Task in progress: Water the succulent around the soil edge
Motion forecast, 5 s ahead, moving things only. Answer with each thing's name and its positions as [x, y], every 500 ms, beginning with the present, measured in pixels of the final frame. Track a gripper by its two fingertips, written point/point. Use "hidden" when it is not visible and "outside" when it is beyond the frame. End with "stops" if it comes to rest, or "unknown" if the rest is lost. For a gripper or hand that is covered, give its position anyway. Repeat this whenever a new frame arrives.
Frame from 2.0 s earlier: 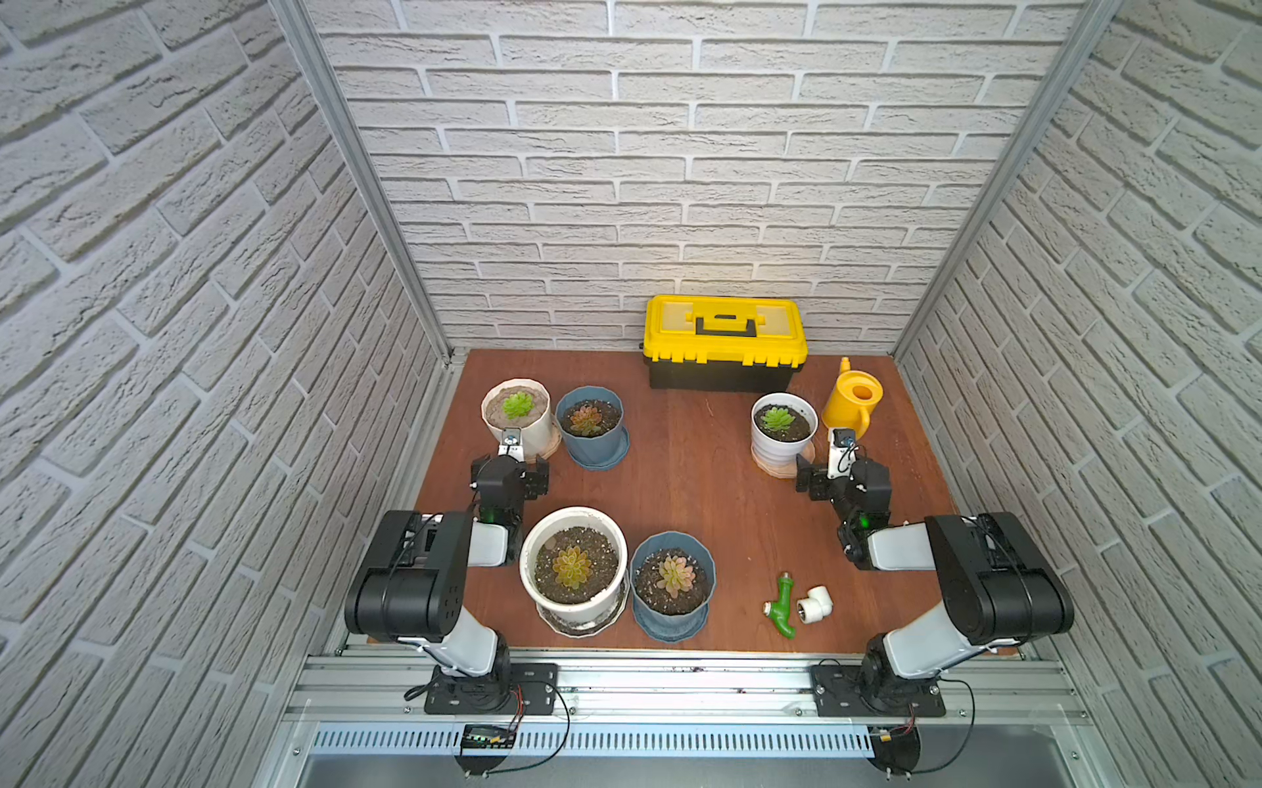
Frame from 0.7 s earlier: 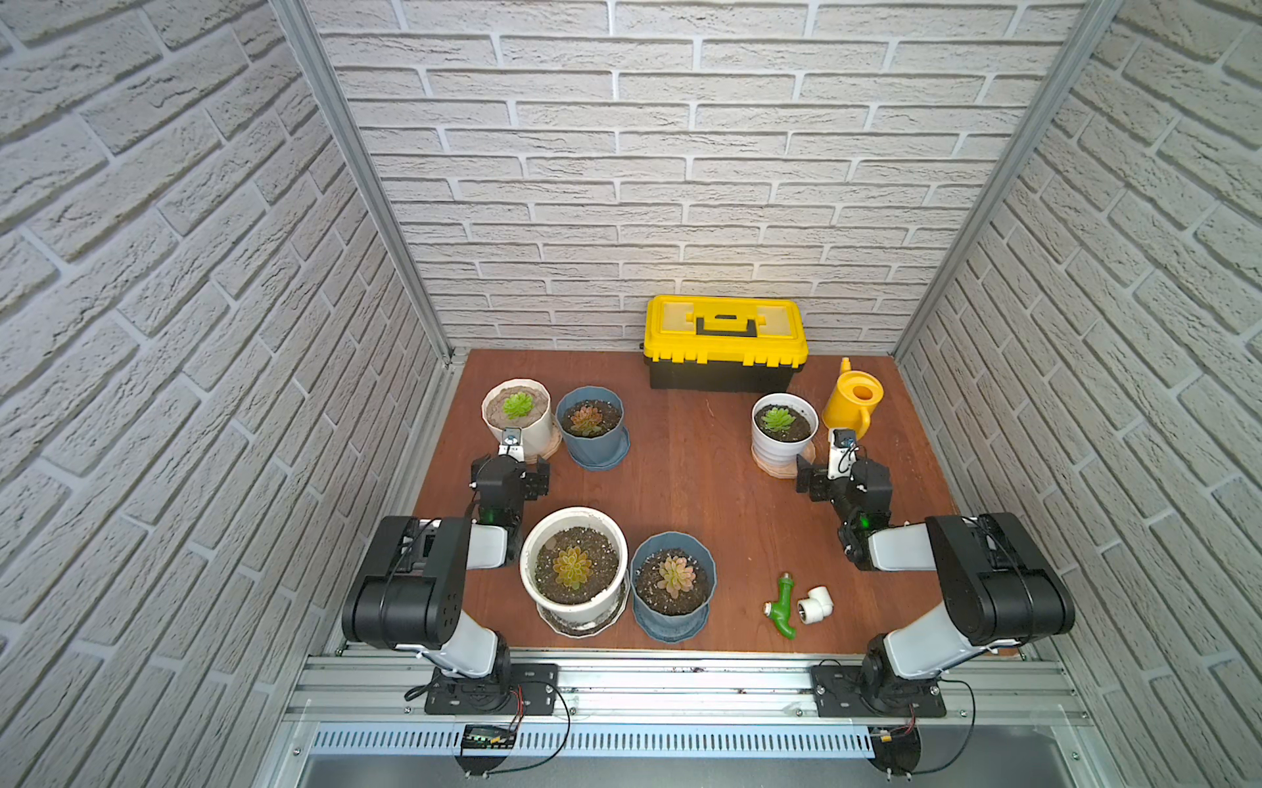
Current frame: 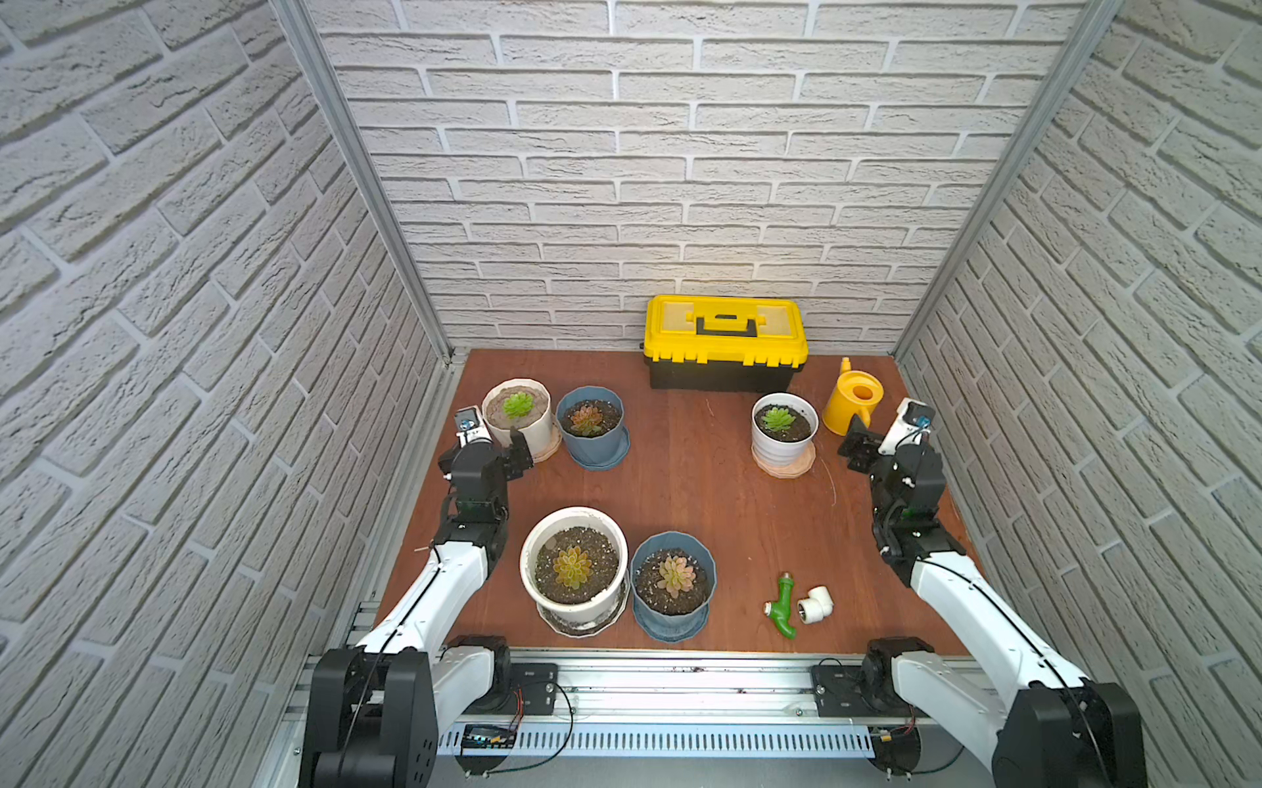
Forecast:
small white pot with green succulent: [783, 433] [783, 433] [783, 432] [768, 434] [738, 441] stops
blue pot with reddish succulent: [592, 427] [592, 427] [592, 427] [592, 427] [596, 427] [625, 427] [655, 426] stops
robot's left gripper: [460, 444]/[511, 430] [497, 438]/[536, 421] [527, 429]/[559, 419] [537, 431]/[561, 424] [553, 426]/[571, 422] [593, 413]/[597, 413] [635, 408]/[644, 408] [544, 403]/[572, 398] [456, 436]/[477, 421] [460, 423]/[478, 408] [485, 416]/[495, 408]
robot's right gripper: [858, 414]/[903, 429] [815, 403]/[839, 408] [815, 411]/[819, 411] [809, 413]/[811, 413] [765, 419]/[770, 419] [767, 436]/[785, 435] [785, 448]/[809, 448] [782, 449]/[807, 448] [763, 453]/[792, 448] [751, 454]/[779, 447] [714, 476]/[752, 452]

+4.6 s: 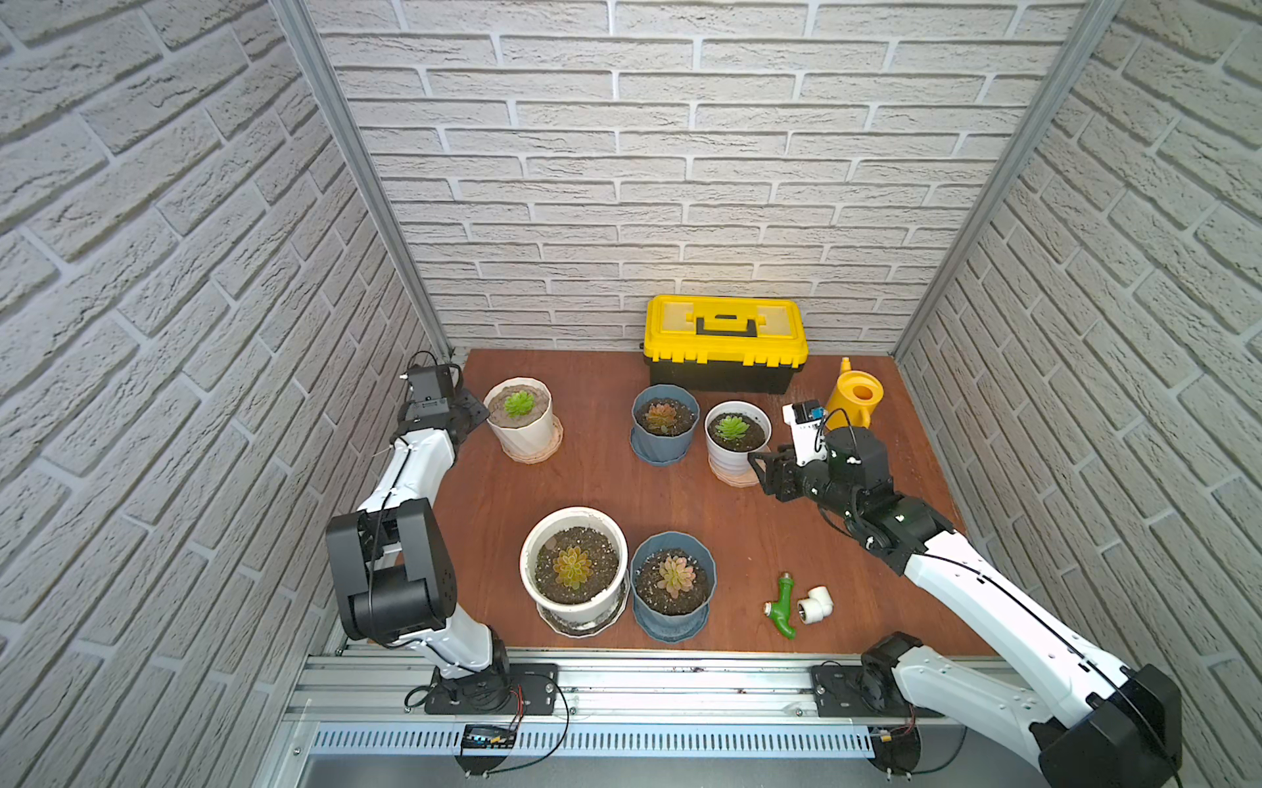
cream pot with green succulent: [521, 420] [521, 420] [546, 415] [565, 416] [579, 419] stops
blue pot with pink succulent: [672, 585] [672, 585] [672, 585] [672, 585] [672, 585] [681, 576] [706, 532] [721, 507] stops
large white pot with yellowish succulent: [576, 569] [576, 569] [576, 569] [576, 569] [576, 569] [576, 569] [576, 569] [576, 569] [576, 569] [584, 555] [599, 531]
robot's left gripper: [460, 418]/[478, 404] [487, 414]/[495, 407] [499, 409]/[505, 406] [554, 404]/[560, 402] [549, 438]/[574, 429] [561, 458]/[603, 459] [552, 489]/[598, 499] [516, 506]/[569, 506] [518, 547]/[555, 534] [521, 552]/[533, 548] [537, 531]/[545, 529]
robot's right gripper: [749, 454]/[778, 447] [712, 481]/[748, 454] [708, 486]/[741, 453] [710, 484]/[747, 454] [690, 538]/[707, 519] [702, 542]/[704, 540] [732, 507]/[734, 506] [748, 481]/[766, 475] [722, 479]/[766, 455] [707, 497]/[745, 469] [702, 503]/[738, 470]

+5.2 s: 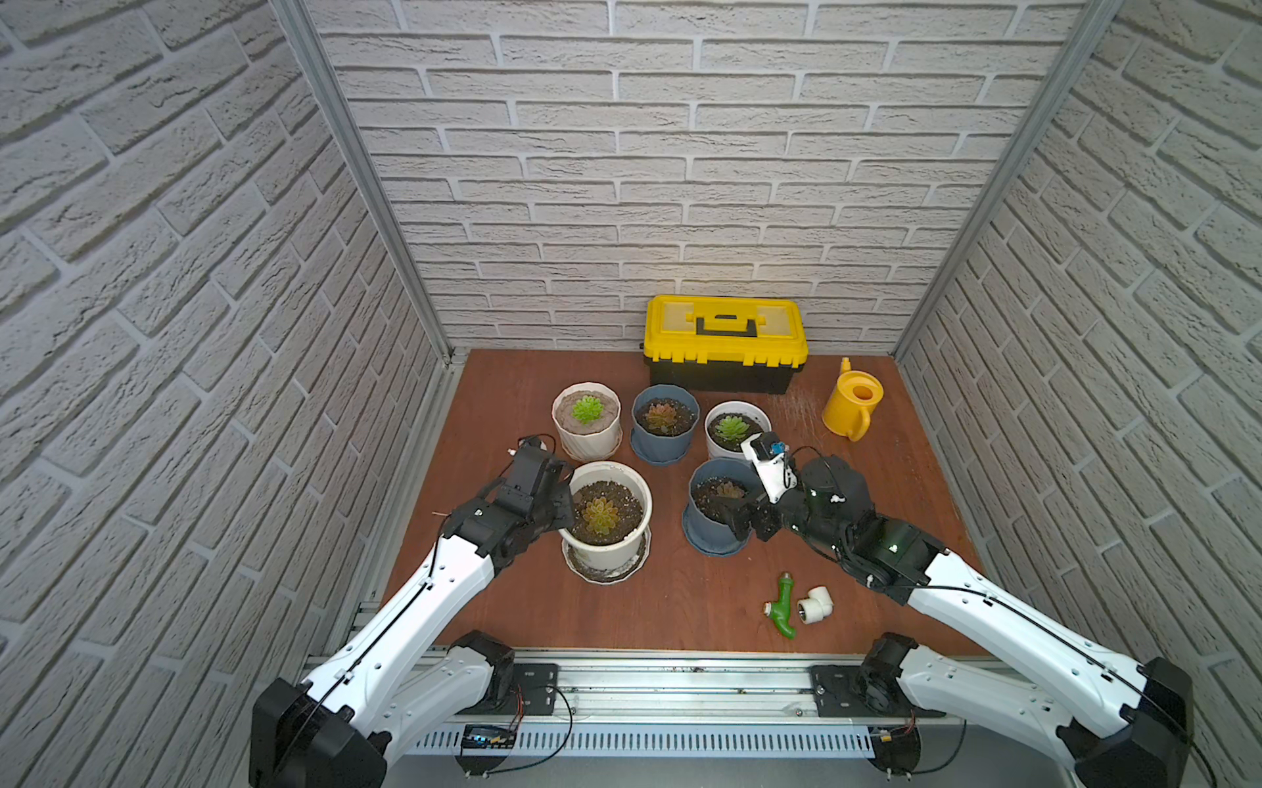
yellow watering can: [852, 400] [852, 400] [852, 400] [852, 400] [852, 400] [852, 400] [848, 402] [853, 402] [871, 401] [818, 434] [741, 450]
large white pot with yellowish succulent: [605, 520] [616, 499] stops
robot's left gripper: [552, 502]/[561, 500] [572, 475]/[580, 473] [546, 465]/[598, 460] [512, 487]/[567, 502] [521, 499]/[573, 516] [519, 501]/[571, 519] [519, 501]/[571, 519] [518, 499]/[570, 514] [524, 498]/[574, 510] [536, 478]/[586, 487] [585, 437]/[639, 455]
robot's right gripper: [711, 496]/[751, 467] [727, 483]/[772, 459] [747, 467]/[798, 455] [802, 451]/[859, 458] [872, 408]/[919, 428] [846, 410]/[884, 414] [855, 410]/[866, 411] [877, 418]/[885, 420] [876, 434]/[885, 436] [845, 463]/[853, 463] [755, 474]/[762, 470]

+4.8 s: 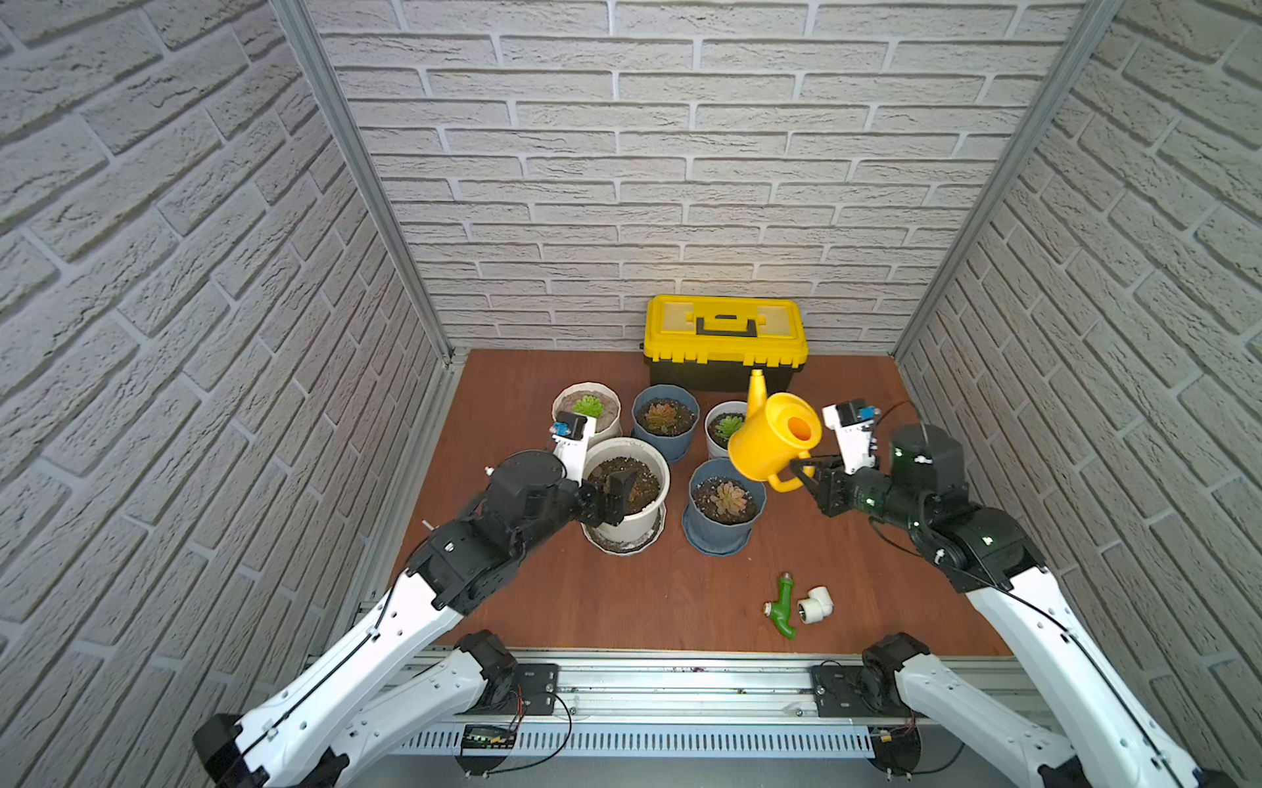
yellow watering can: [773, 435] [694, 471] [687, 476] [695, 472] [696, 471] [708, 467] [715, 421] [704, 412] [695, 420] [681, 421] [674, 416]
robot's left gripper: [582, 455]/[634, 472] [575, 419]/[633, 433] [584, 408]/[640, 421] [593, 417]/[647, 428] [584, 421]/[639, 434] [537, 447]/[594, 473] [545, 484]/[596, 519] stops
robot's right gripper: [792, 464]/[799, 462] [723, 490]/[728, 483] [716, 497]/[720, 489] [718, 479]/[724, 470] [718, 476]/[723, 467] [731, 475]/[737, 466] [727, 404]/[734, 398] [703, 392]/[709, 386] [692, 404]/[697, 397] [675, 403]/[680, 396] [669, 395]/[675, 389]

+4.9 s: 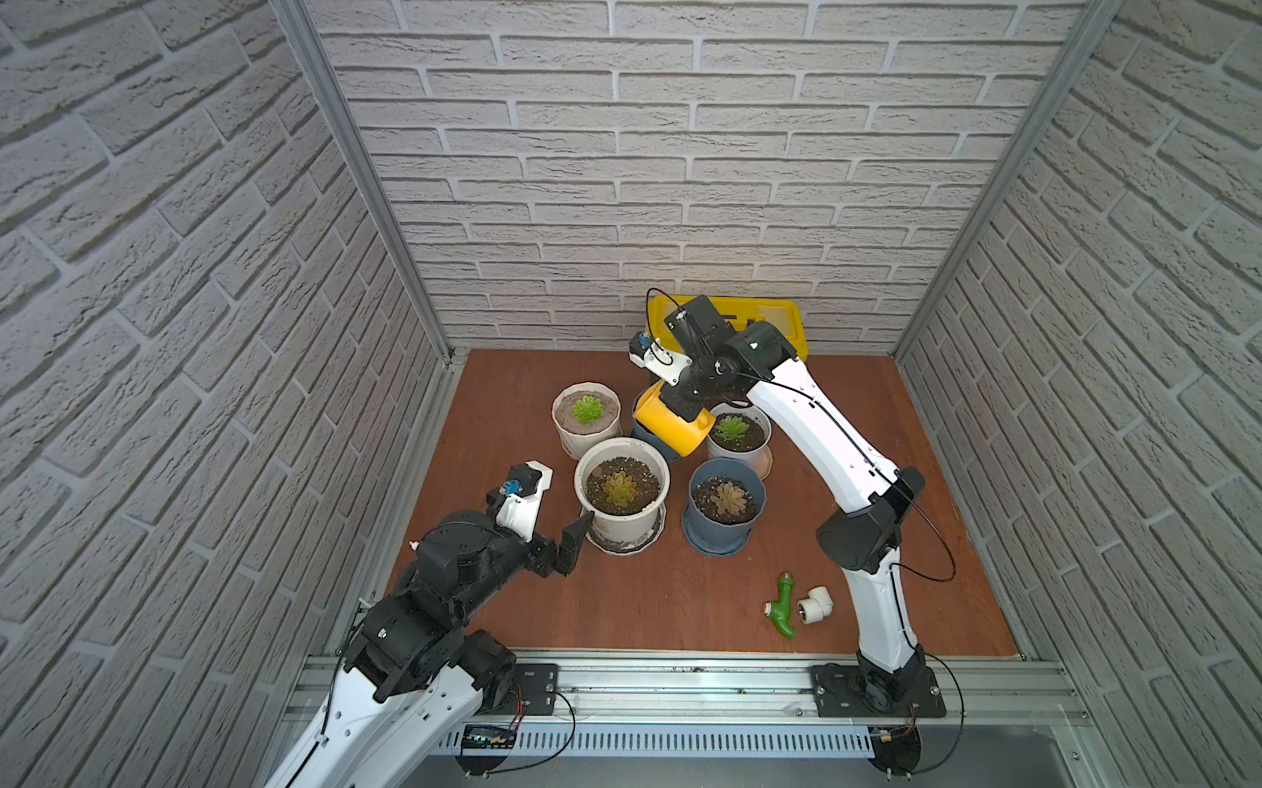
yellow watering can: [674, 418] [673, 410] [675, 403] [686, 399] [697, 396] [709, 404] [720, 414] [722, 423] [713, 431] [702, 439] [685, 432]
robot's right gripper: [669, 397]/[675, 391] [667, 390]/[672, 384] [672, 380]/[678, 374] [684, 373]/[691, 367] [695, 373]/[702, 367] [707, 384]/[713, 379] [720, 388]/[727, 383] [717, 403]/[724, 397] [709, 410]/[716, 404] [697, 418]/[703, 412] [682, 410]/[689, 405]

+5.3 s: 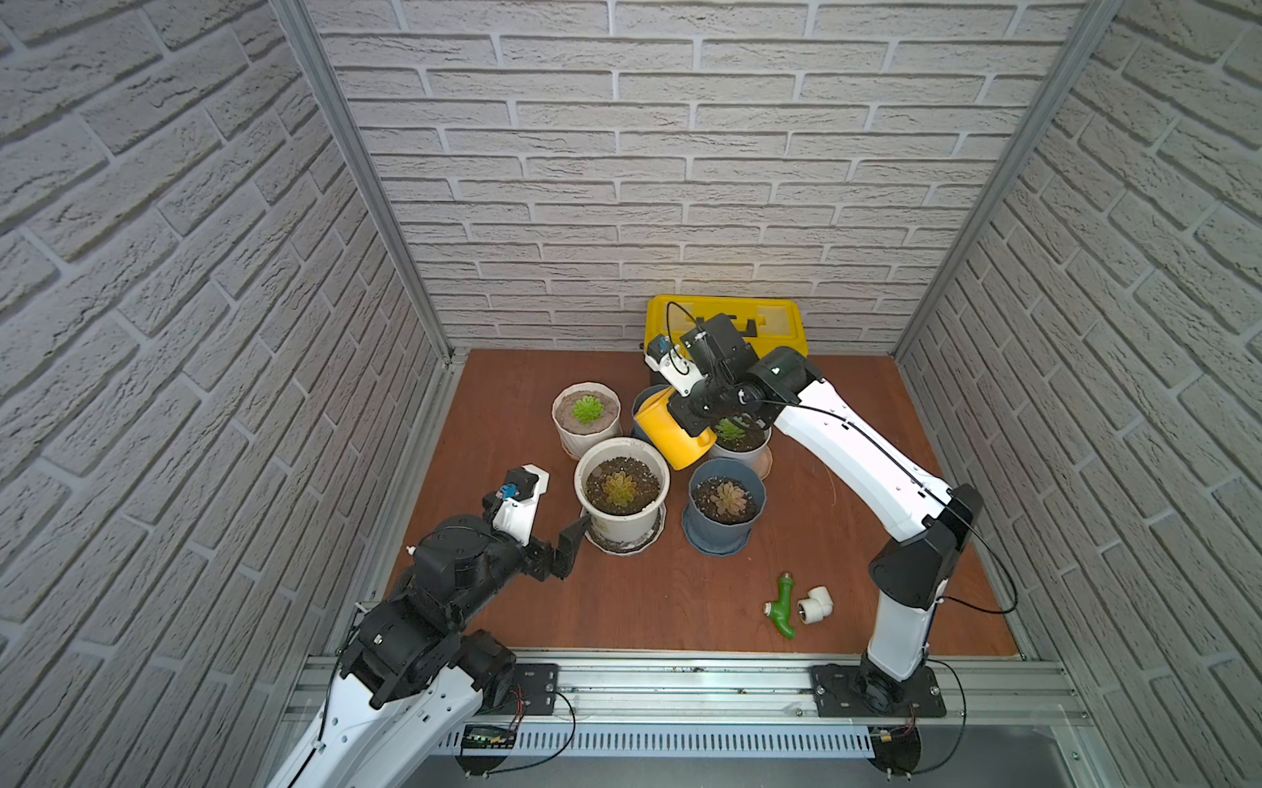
yellow watering can: [676, 427] [672, 424] [726, 433] [761, 430] [759, 440] [747, 440] [740, 434] [744, 424] [751, 418] [760, 420] [769, 425]
robot's right gripper: [673, 407]/[680, 401] [672, 404]/[679, 398] [760, 442]/[768, 437] [778, 404]/[787, 400] [756, 421]/[764, 415] [742, 418]/[750, 412] [736, 410]/[744, 405] [741, 401]/[749, 396] [749, 395]/[757, 390] [756, 397]/[764, 393] [765, 402]/[773, 397]

